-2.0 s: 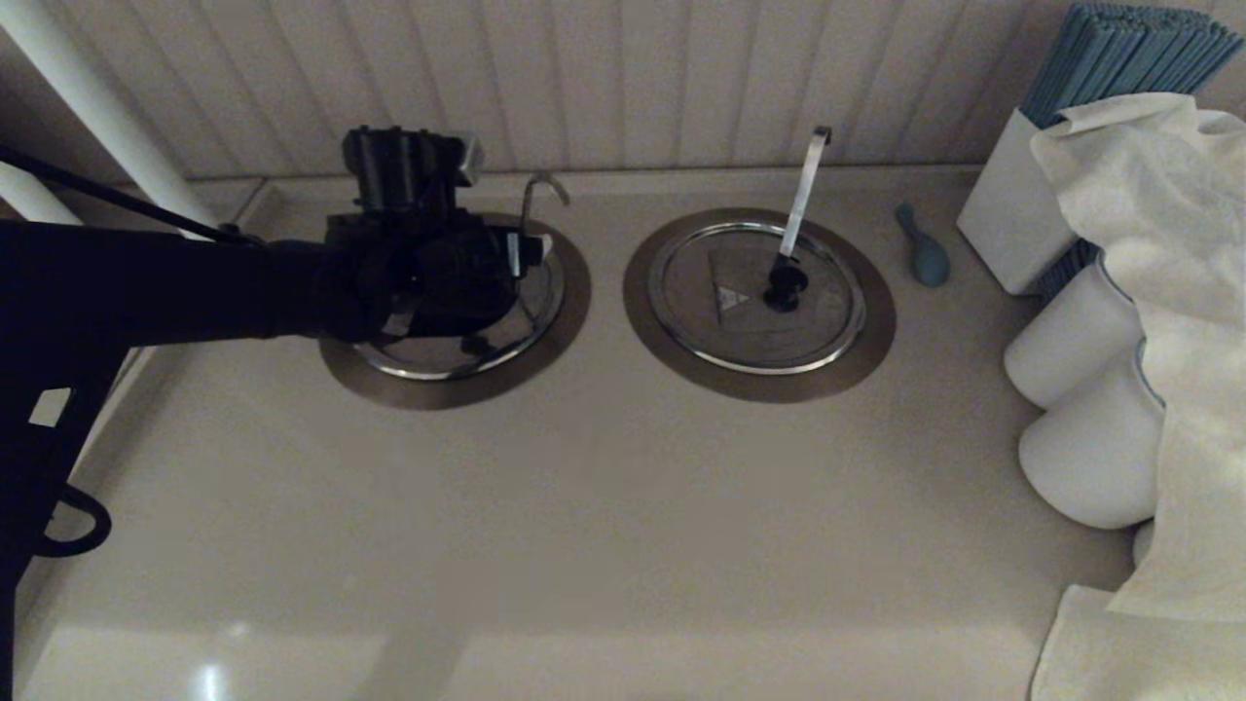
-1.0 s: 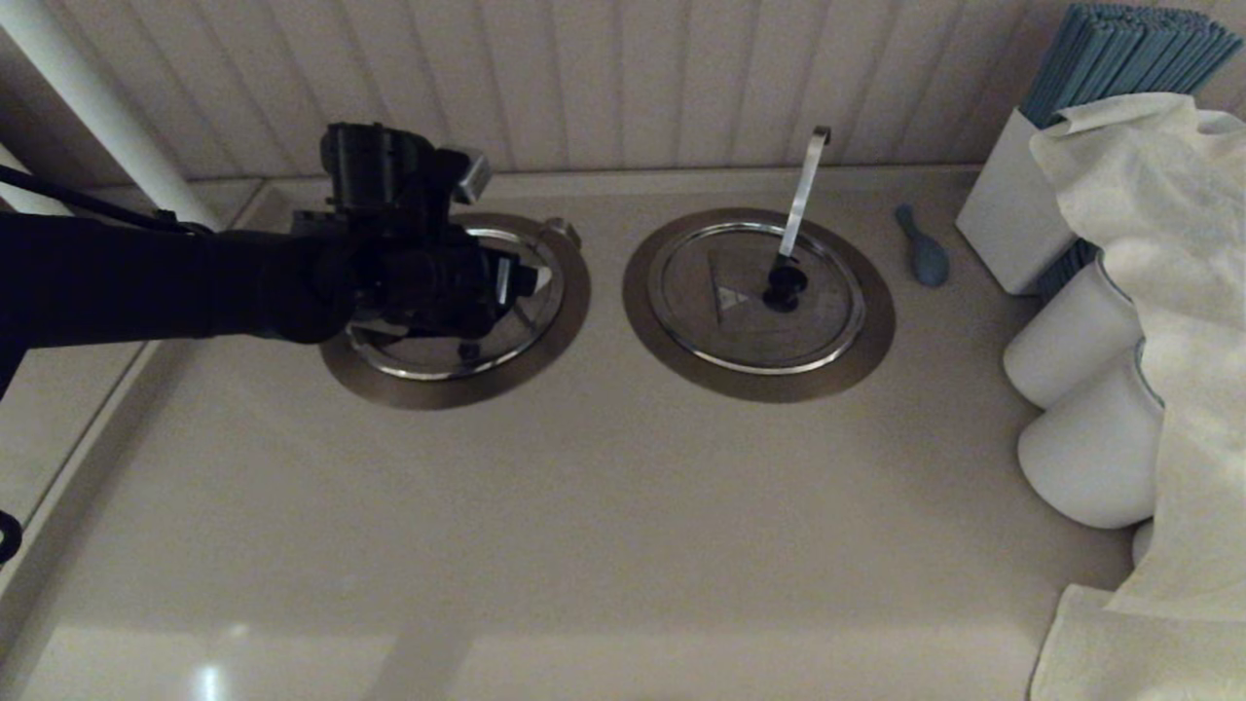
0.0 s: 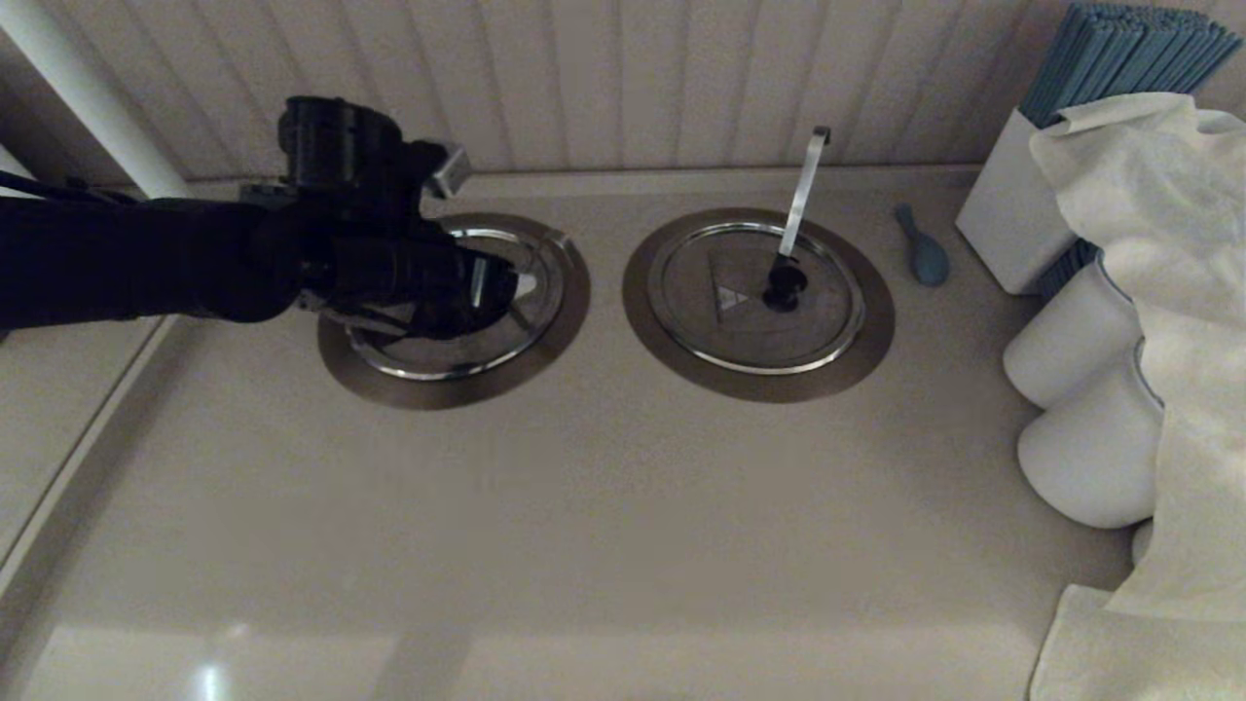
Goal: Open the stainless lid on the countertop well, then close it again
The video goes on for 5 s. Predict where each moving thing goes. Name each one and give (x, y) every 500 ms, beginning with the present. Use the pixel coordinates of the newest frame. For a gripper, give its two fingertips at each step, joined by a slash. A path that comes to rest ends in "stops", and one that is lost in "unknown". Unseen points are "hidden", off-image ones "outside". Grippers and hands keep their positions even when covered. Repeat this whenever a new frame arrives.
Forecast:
robot's left gripper: (448, 255)/(532, 278) (403, 227)/(491, 226) (305, 204)/(401, 193) (252, 216)/(352, 202) (233, 252)/(334, 237) (237, 276)/(335, 261) (250, 294)/(340, 274) (263, 308)/(338, 277) (288, 296)/(352, 261) (294, 304)/(357, 268) (303, 299)/(361, 259)

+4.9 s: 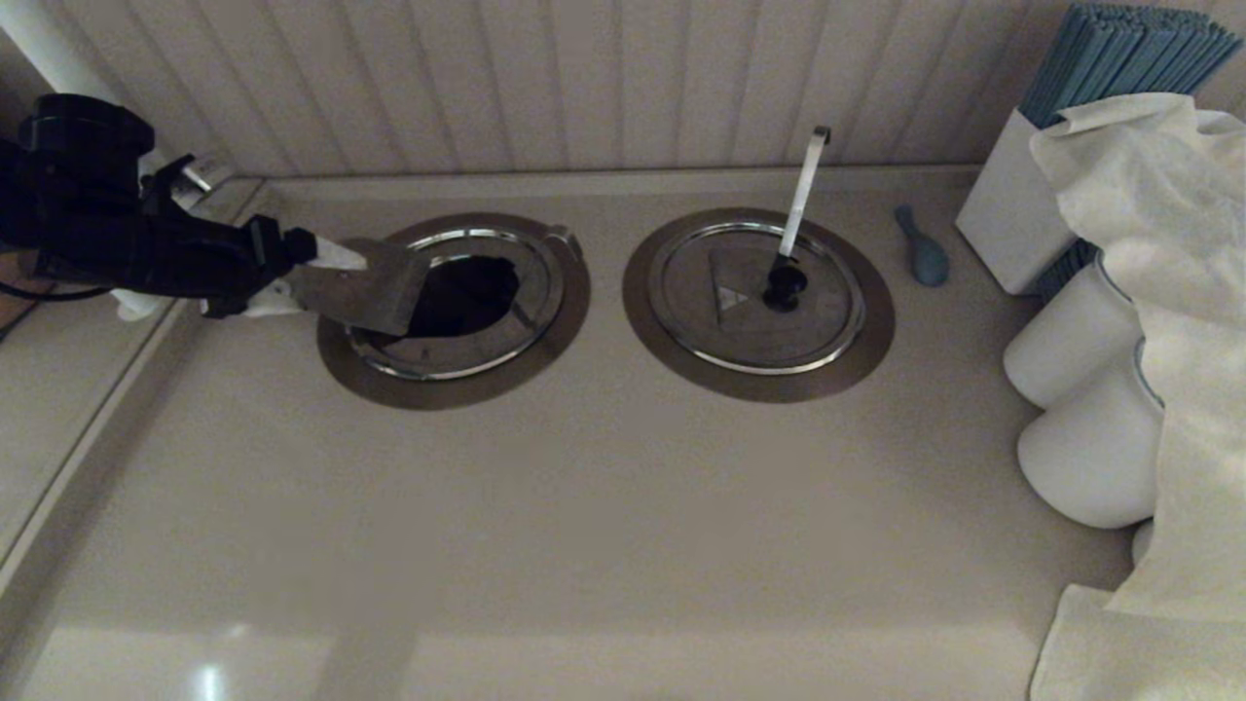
robot's left gripper: (302, 301)/(361, 261) (310, 284)/(364, 240) (322, 276)/(377, 231) (330, 250)/(387, 201) (376, 254)/(434, 210) (272, 247)/(341, 214) (264, 279)/(333, 251) (291, 291)/(357, 265) (304, 289)/(369, 262) (314, 285)/(378, 257) (321, 262)/(384, 228)

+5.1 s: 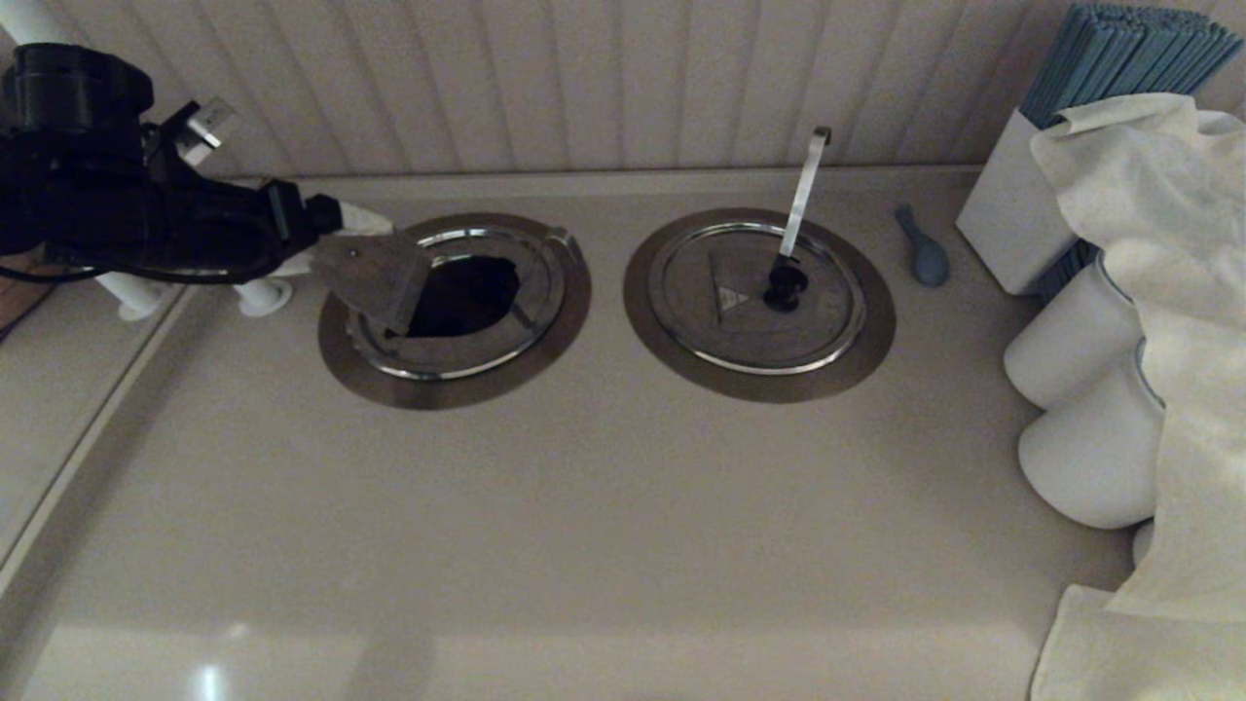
hinged stainless lid with black knob: (372, 275) (394, 262) (453, 276) (469, 290) stops
robot's left gripper: (325, 260)/(389, 225) (373, 268)/(437, 237) (408, 276)/(474, 248) (440, 285)/(507, 260) (409, 244)/(485, 222) (460, 245)/(532, 236) (460, 227)/(526, 236) (470, 235)/(532, 251) (453, 230)/(506, 252) (497, 238)/(545, 268) (516, 228)/(578, 250)

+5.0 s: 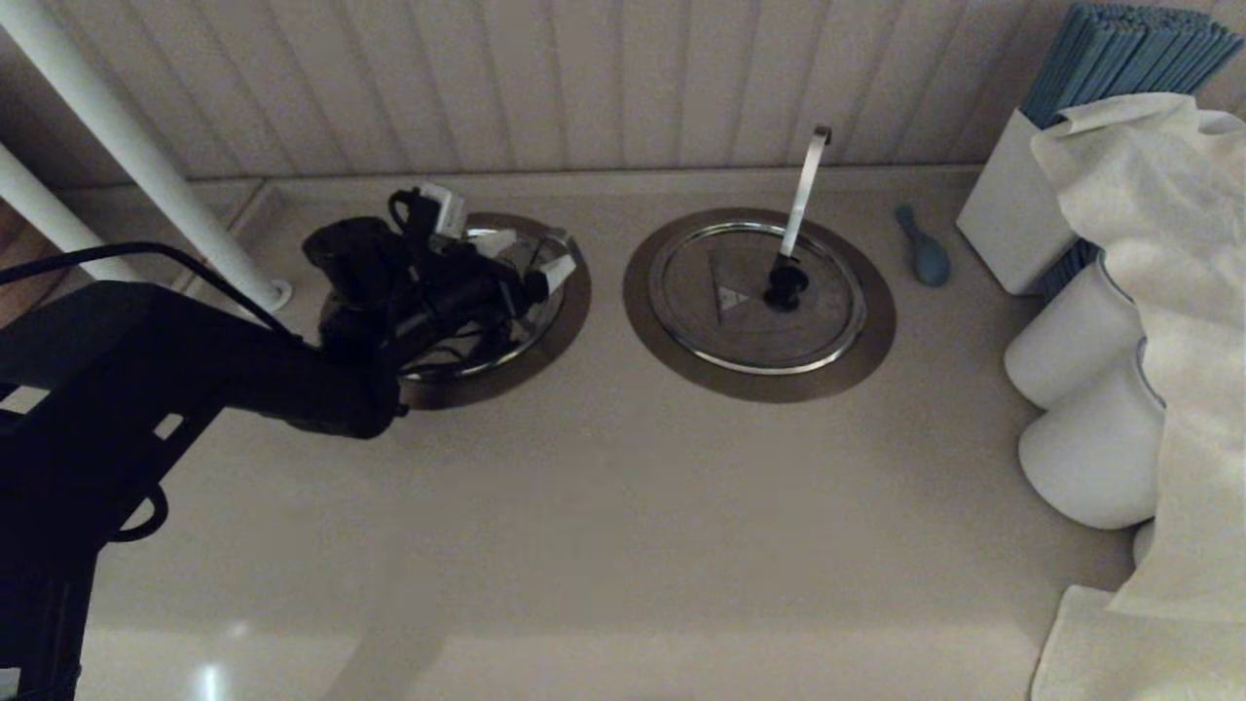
metal ladle with hooked handle: (547, 249) (546, 238) (545, 226) (541, 214) (541, 214) (540, 213) (533, 206) (529, 204) (524, 201) stops
robot's left gripper: (516, 228)/(578, 250) (505, 212)/(572, 229) (501, 206)/(571, 217) (492, 196)/(564, 204) (498, 205)/(569, 214) (493, 206)/(562, 215) (477, 206)/(546, 214) (469, 205)/(539, 211) stops

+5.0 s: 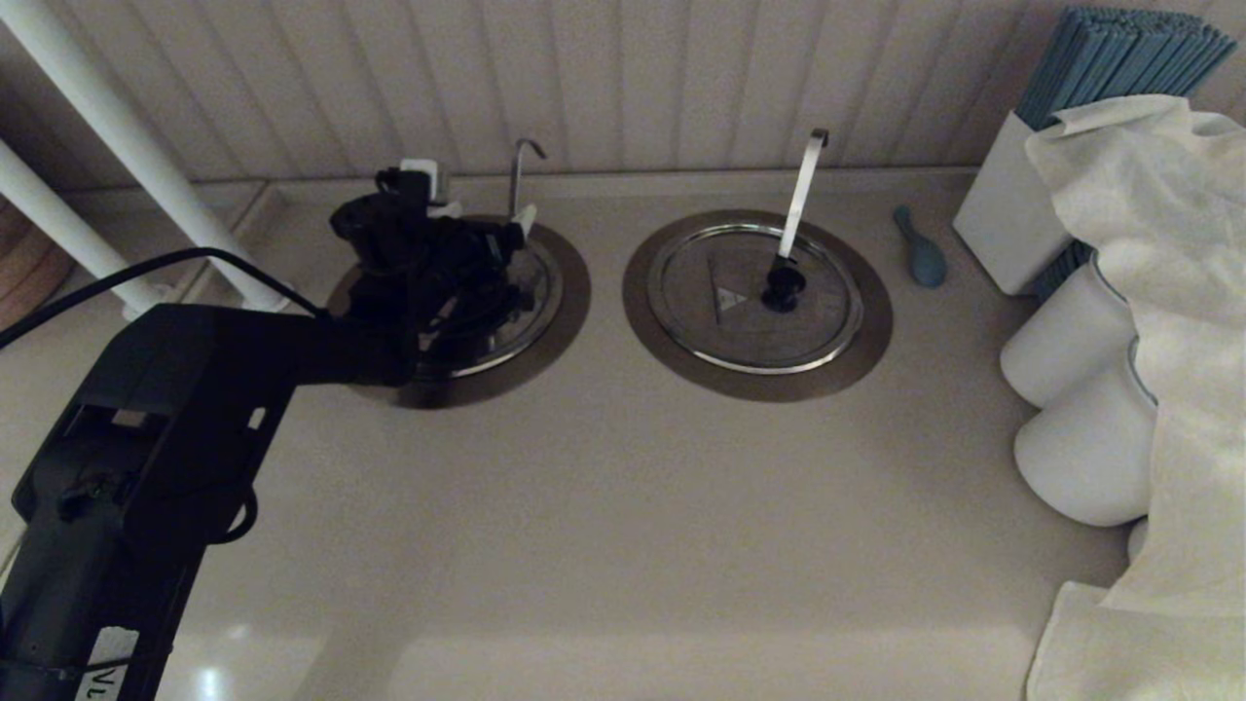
robot's left gripper: (461, 206)/(532, 209) (465, 198)/(540, 204) (465, 193)/(541, 198) (466, 194)/(544, 200) (450, 181)/(530, 187) (457, 187)/(535, 192) (454, 196)/(530, 201) (443, 198)/(518, 202) (450, 198)/(526, 202) (427, 194)/(501, 199) (252, 178)/(353, 176)

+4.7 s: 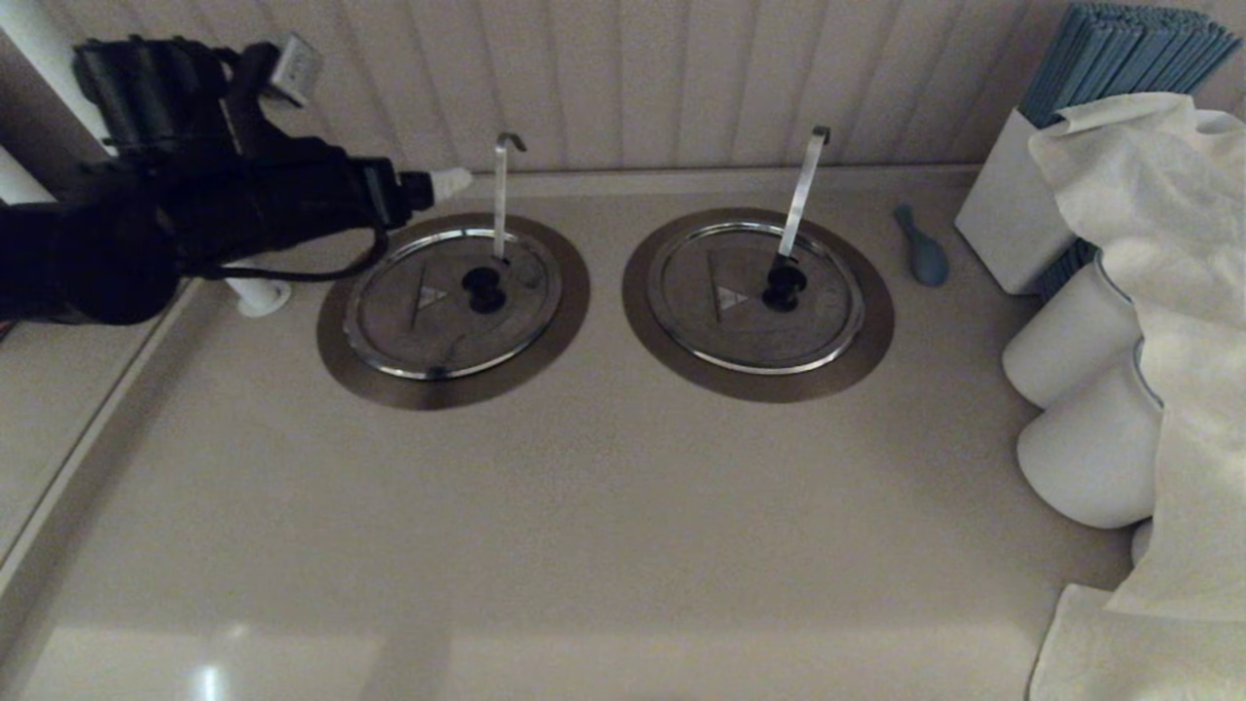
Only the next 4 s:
robot's left gripper: (384, 170)/(463, 173) (175, 222)/(296, 224) (51, 297)/(151, 302) outside outside outside outside outside outside

